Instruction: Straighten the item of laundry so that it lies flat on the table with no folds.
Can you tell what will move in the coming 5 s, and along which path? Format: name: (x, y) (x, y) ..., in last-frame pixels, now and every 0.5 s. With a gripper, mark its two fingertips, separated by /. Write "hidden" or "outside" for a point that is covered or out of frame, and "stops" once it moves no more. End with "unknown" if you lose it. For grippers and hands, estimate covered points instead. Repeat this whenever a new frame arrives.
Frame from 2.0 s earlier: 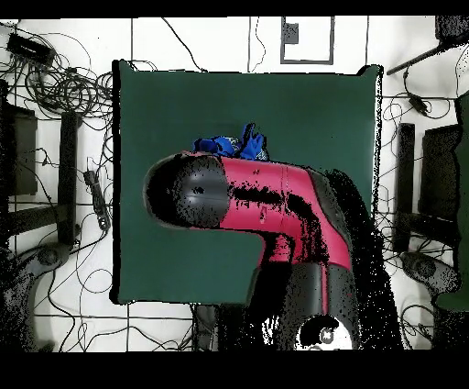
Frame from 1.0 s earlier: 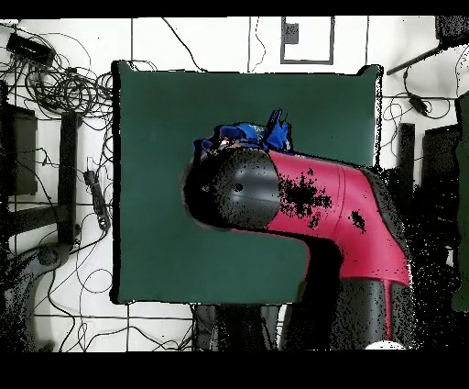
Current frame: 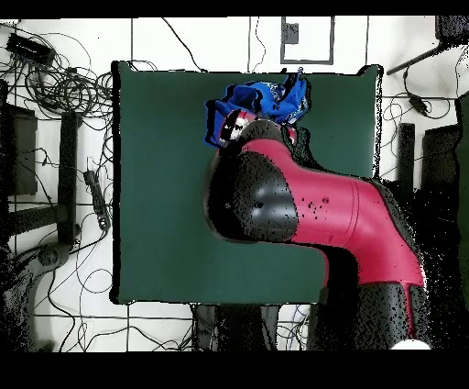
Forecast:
blue printed shirt: (256, 117) (251, 113) (245, 110) (240, 109) (218, 109) (214, 116) (208, 129) (247, 116) (296, 133) (277, 133) (248, 128)
gripper: (266, 109)/(266, 109) (263, 102)/(263, 102) (258, 98)/(258, 98) (252, 93)/(252, 93) (226, 93)/(226, 93) (218, 104)/(218, 104) (212, 118)/(212, 118) (270, 109)/(270, 109) (315, 122)/(315, 122) (288, 121)/(288, 121) (249, 117)/(249, 117)

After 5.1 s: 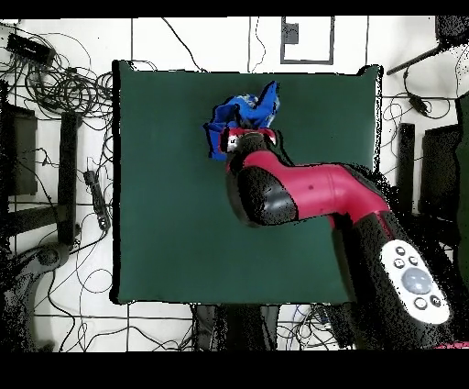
blue printed shirt: (242, 127) (220, 126) (235, 138) stops
gripper: (244, 116)/(244, 116) (225, 116)/(225, 116) (233, 119)/(253, 121) (235, 116)/(255, 119) (238, 117)/(258, 120) (246, 121)/(265, 124) (239, 137)/(257, 140) (224, 154)/(241, 157) (211, 161)/(227, 163) (222, 161)/(237, 164) (236, 150)/(252, 155)

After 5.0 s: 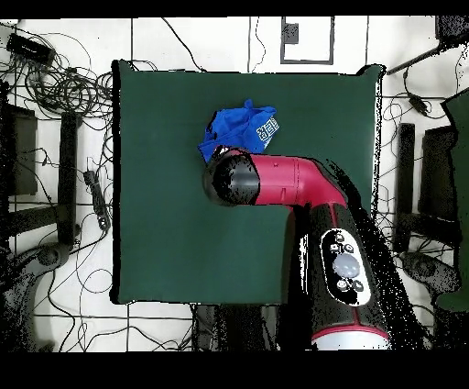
gripper: (236, 150)/(252, 155) (239, 131)/(255, 135) (241, 122)/(257, 127) (236, 131)/(251, 136) (227, 137)/(242, 141) (220, 140)/(234, 144) (219, 143)/(233, 146) (221, 143)/(236, 147) (234, 145)/(234, 145) (235, 144)/(235, 144) (240, 141)/(240, 141)

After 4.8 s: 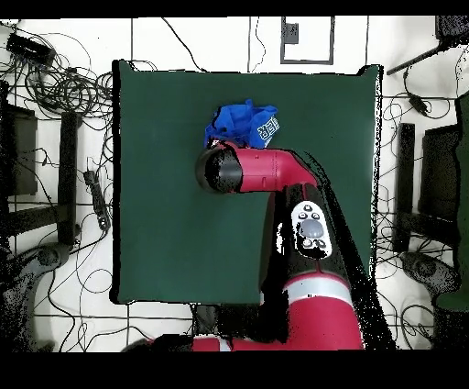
blue printed shirt: (237, 138) (241, 143) (256, 146) (259, 148) (258, 152) stops
gripper: (236, 142)/(236, 142) (252, 141)/(252, 141) (265, 143)/(265, 143) (269, 145)/(269, 145) (268, 143)/(286, 150) (271, 142)/(288, 150) (267, 144)/(284, 152) (259, 151)/(275, 157) (253, 163)/(268, 168) (264, 165)/(278, 171) (284, 155)/(298, 162)

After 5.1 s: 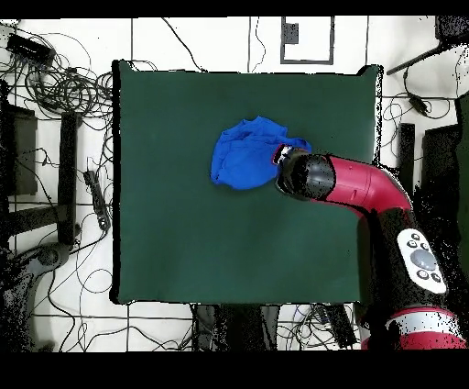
blue printed shirt: (256, 154) (256, 154) (256, 154) (256, 154) (256, 154) (257, 154) (257, 155) (258, 153) (271, 153) (277, 152) (281, 153)
gripper: (288, 151)/(302, 158) (289, 139)/(302, 145) (272, 140)/(285, 145) (269, 144)/(282, 149) (268, 146)/(280, 151) (274, 149)/(274, 149) (275, 151)/(275, 151) (284, 152)/(284, 152) (291, 149)/(291, 149) (294, 149)/(294, 149) (296, 149)/(296, 149)

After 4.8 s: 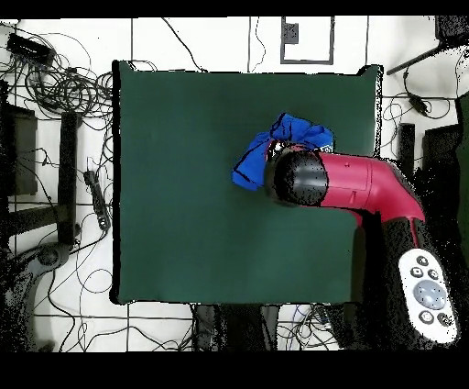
blue printed shirt: (280, 153) (282, 155) (282, 157) (279, 157) (273, 155) stops
gripper: (296, 149)/(296, 149) (297, 151)/(297, 151) (295, 154)/(295, 154) (293, 151)/(293, 151) (287, 133)/(305, 140) (289, 130)/(307, 137) (285, 136)/(303, 142) (276, 142)/(292, 148) (264, 145)/(279, 150) (249, 127)/(264, 131) (240, 112)/(255, 117)

